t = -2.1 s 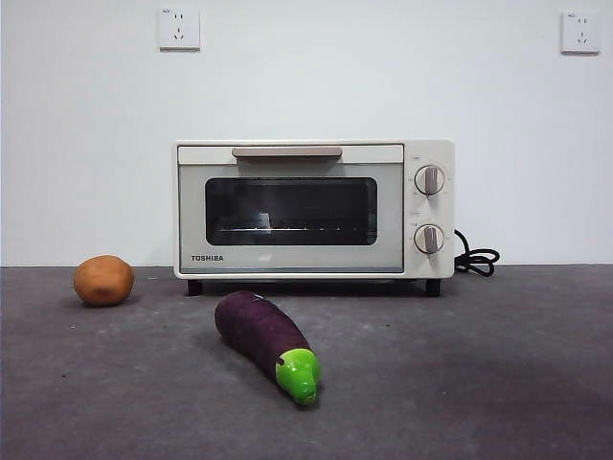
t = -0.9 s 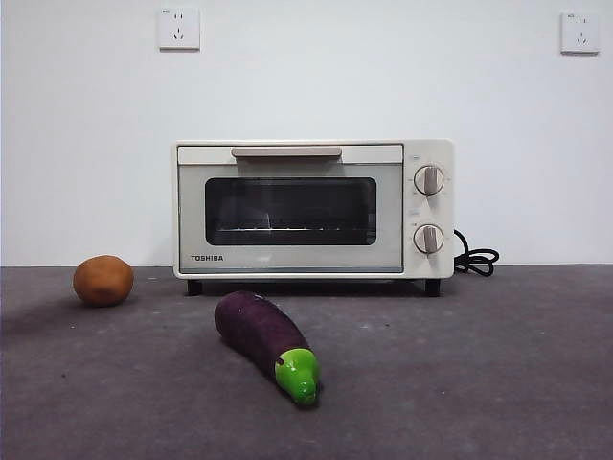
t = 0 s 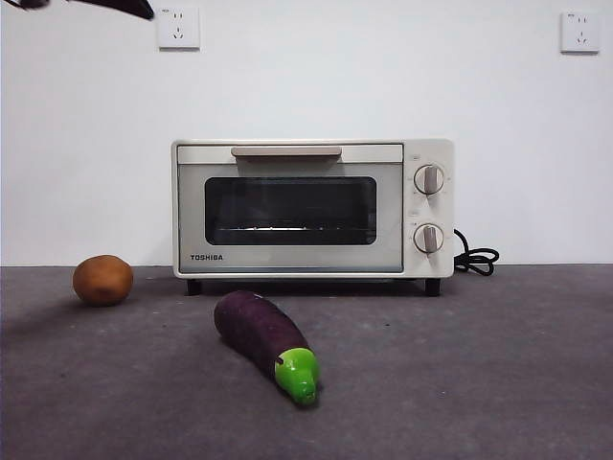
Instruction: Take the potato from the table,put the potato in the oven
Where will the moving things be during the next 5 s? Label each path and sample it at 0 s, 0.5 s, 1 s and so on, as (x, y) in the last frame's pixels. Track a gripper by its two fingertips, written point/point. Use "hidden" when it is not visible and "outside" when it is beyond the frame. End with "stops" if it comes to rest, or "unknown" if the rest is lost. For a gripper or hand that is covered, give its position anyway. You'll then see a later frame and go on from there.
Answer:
oven door with handle: (290, 208) (290, 208) (290, 208) (290, 208) (290, 208) (290, 208) (287, 213) (285, 225) (284, 233) (284, 244) (283, 278)
left gripper: (150, 19)/(153, 16) (200, 74)/(204, 71) (247, 109)/(251, 106) (251, 128)/(255, 125) (253, 141)/(257, 139) (255, 151)/(260, 149) (240, 168)/(245, 166) (218, 197)/(224, 197) (214, 222)/(220, 222) (214, 239)/(220, 239) (215, 228)/(221, 228)

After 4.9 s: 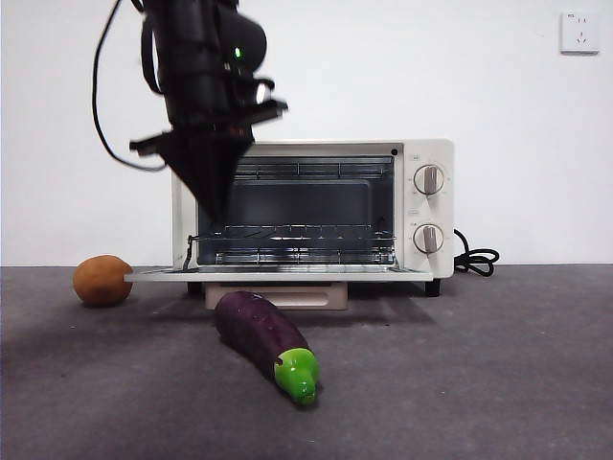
right gripper: outside outside outside outside outside (91, 2)/(177, 17) (76, 80)/(162, 120) (52, 136)/(141, 165) (44, 190)/(132, 212) (44, 220)/(132, 239) (47, 248)/(134, 264)

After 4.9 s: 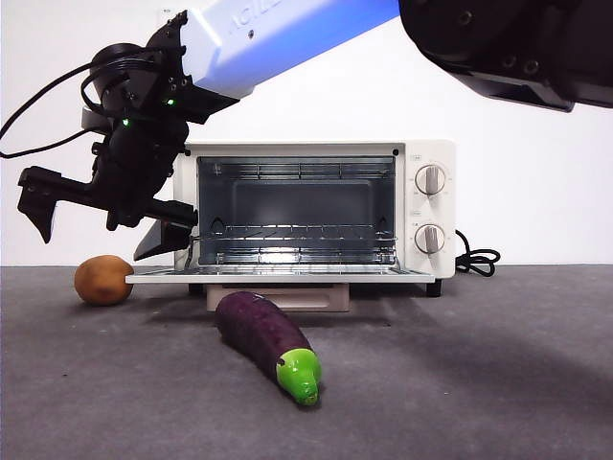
brown potato: (103, 281) (103, 281) (92, 281) (89, 281) (89, 281) (89, 281) (89, 281) (89, 281) (88, 281) (78, 282) (122, 123)
right gripper: (47, 243)/(134, 260) (48, 261)/(134, 274) (63, 272)/(110, 279) (53, 257)/(108, 278) (42, 226)/(115, 270) (58, 241)/(132, 273) (54, 249)/(133, 271) (39, 251)/(124, 265) (39, 269)/(123, 270) (42, 276)/(112, 275) (80, 99)/(160, 121)

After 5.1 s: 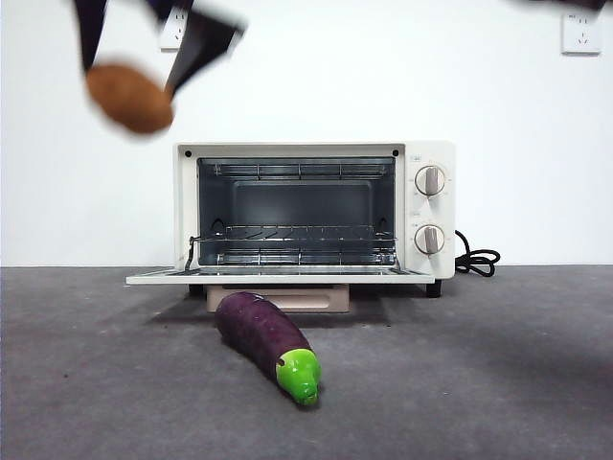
brown potato: (129, 98) hidden hidden (369, 0) (293, 82) (280, 188) (284, 210) (283, 211) (290, 213) stops
right gripper: (86, 71)/(169, 96) outside outside outside (231, 78)/(320, 94) (246, 176)/(313, 185) (256, 199)/(312, 209) (252, 194)/(314, 207) (261, 140)/(335, 153) (264, 61)/(340, 73) outside

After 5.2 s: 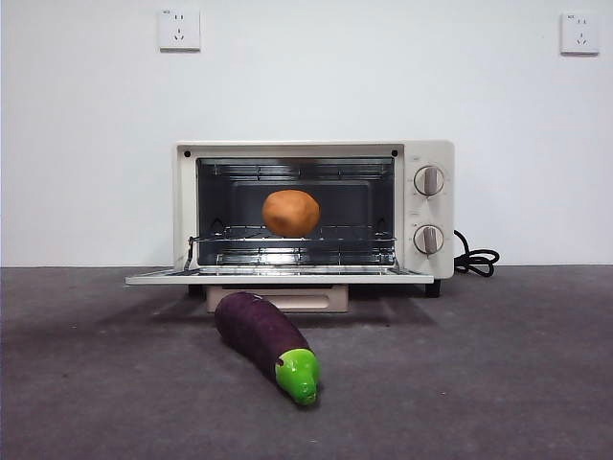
oven door with handle: (283, 280) (283, 280) (283, 280) (283, 280) (283, 280) (284, 279) (289, 271) (292, 250) (292, 221) (293, 208) (293, 208)
brown potato: (290, 213) (290, 213) (290, 213) (290, 213) (290, 213) (291, 212) (294, 210) (297, 204) (296, 200) (296, 205) (296, 208)
left gripper: outside (108, 113)/(115, 110) (102, 218)/(107, 215) (104, 280)/(111, 277) (107, 301)/(114, 299) (123, 301)/(130, 299) (134, 296)/(140, 293) (145, 261)/(150, 258) (163, 192)/(166, 188) (182, 149)/(185, 146) (190, 126)/(193, 124)

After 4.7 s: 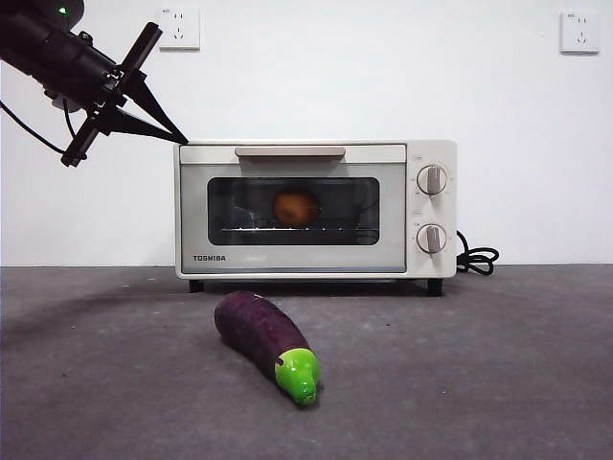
left gripper: (185, 145)/(188, 142) (191, 117)/(194, 114) (137, 13)/(141, 10) outside outside outside outside outside outside outside outside

